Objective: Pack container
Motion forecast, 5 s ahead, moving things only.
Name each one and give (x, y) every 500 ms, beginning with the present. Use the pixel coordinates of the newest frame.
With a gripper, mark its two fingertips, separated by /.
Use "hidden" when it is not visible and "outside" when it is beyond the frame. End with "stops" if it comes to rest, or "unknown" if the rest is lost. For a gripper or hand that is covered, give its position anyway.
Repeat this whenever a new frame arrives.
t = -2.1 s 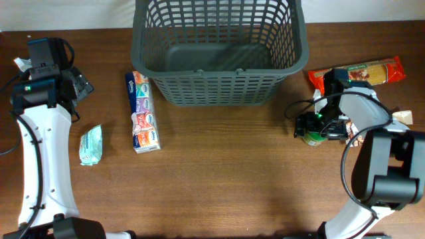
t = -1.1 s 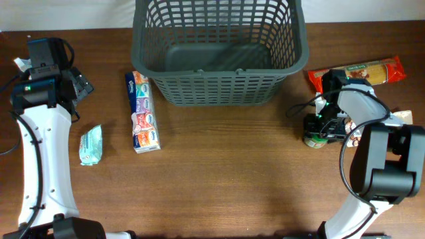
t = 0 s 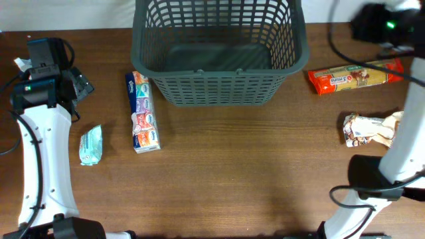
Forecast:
robot's right gripper: (345, 18)/(371, 22) (260, 4)/(283, 0) (239, 39)/(258, 36) (240, 56)/(258, 54) (241, 66)/(258, 64) (241, 67)/(259, 65) (242, 70)/(259, 68) (242, 70)/(259, 67) (239, 69)/(261, 66) (236, 69)/(264, 66) (247, 17)/(279, 14)

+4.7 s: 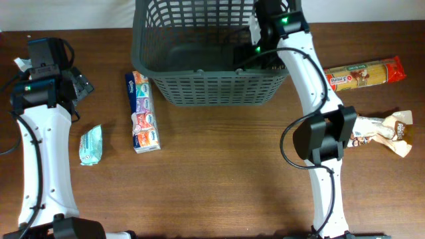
robot's right gripper: (237, 63)/(266, 60) (275, 0)/outside (360, 10)/(395, 32) (388, 57)/(404, 89) (400, 112)/(412, 141) (404, 106)/(418, 137) (405, 106)/(418, 140) (385, 104)/(392, 136) (383, 118)/(387, 147) (370, 107)/(374, 136) (370, 110)/(373, 138)

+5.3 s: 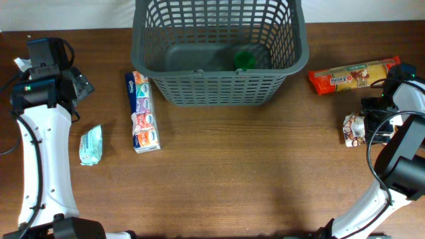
beige and brown snack bag: (379, 131) (379, 131) (379, 131) (379, 131) (377, 134) (381, 117) (391, 45) (320, 9) (267, 27) (265, 36) (259, 45)
robot's right gripper: (366, 116)/(369, 143) (376, 122)/(378, 149) (376, 122)/(379, 149) (373, 124)/(376, 151) (371, 139)/(371, 140) (372, 123)/(372, 123) (422, 8)/(422, 8) outside (265, 13)/(265, 13) (262, 34)/(262, 34) (254, 42)/(268, 41)

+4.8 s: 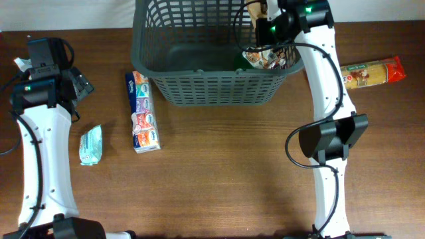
jar with green lid: (244, 60) (232, 62) stops
beige and brown snack bag: (264, 41) (249, 54) (244, 58) stops
robot's right gripper: (260, 39)/(262, 39) (250, 42)/(271, 41) (250, 30)/(276, 29) (288, 7)/(326, 6) outside/(360, 1) (381, 40)/(396, 74) (374, 40)/(385, 73) (360, 56)/(366, 85) (351, 60)/(357, 86) (354, 59)/(357, 86) (353, 74)/(356, 99)

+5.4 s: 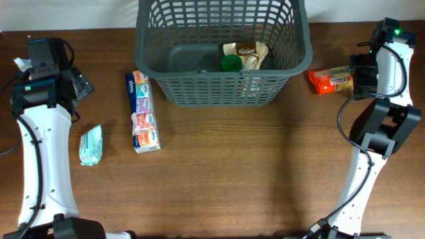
red and yellow spaghetti pack: (357, 75) (357, 79) (358, 84) (358, 87) (373, 81) (398, 71) (381, 57) (299, 39) (272, 25) (272, 21) (271, 26)
robot's right gripper: (354, 72)/(357, 98) (353, 75)/(356, 100) (355, 83)/(358, 107) (352, 76)/(356, 100) (354, 90)/(355, 93) (368, 92)/(369, 95) outside outside (268, 7)/(271, 6) outside (265, 18)/(267, 17)

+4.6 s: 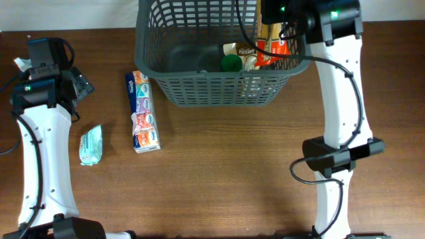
red and yellow spaghetti pack: (272, 20) (271, 28) (275, 33) (272, 39) (267, 42) stops
robot's left gripper: (44, 111)/(76, 88) (44, 111)/(76, 88) (44, 111)/(76, 88) (44, 111)/(76, 88) (44, 111)/(76, 88) (44, 111)/(76, 88) (44, 111)/(76, 88) (44, 111)/(76, 87) (61, 113)/(92, 90) (87, 119)/(116, 100) (107, 110)/(140, 99)
robot's right gripper: (267, 2)/(269, 2) (270, 19)/(273, 19) (276, 25)/(278, 25) (265, 28)/(281, 28) (256, 26)/(277, 27) outside outside outside (404, 97)/outside stops

